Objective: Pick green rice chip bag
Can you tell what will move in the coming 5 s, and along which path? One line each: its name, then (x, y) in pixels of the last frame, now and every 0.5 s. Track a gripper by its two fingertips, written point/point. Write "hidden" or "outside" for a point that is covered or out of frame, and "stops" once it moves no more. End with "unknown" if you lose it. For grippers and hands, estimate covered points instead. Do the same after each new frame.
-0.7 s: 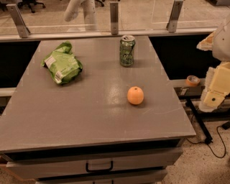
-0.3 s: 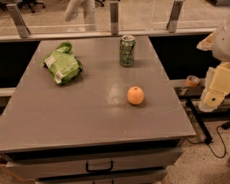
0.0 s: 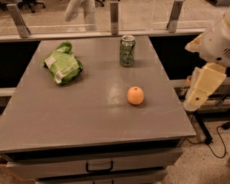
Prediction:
robot gripper: (189, 108)/(188, 97) (141, 112)/(141, 102) (123, 111)/(123, 101) (115, 106)/(116, 96) (96, 98)/(96, 89) (83, 96)/(84, 87) (73, 90)/(75, 82) (65, 83)/(67, 75) (57, 76)/(60, 69) (54, 73)/(57, 66) (55, 69)/(56, 65)

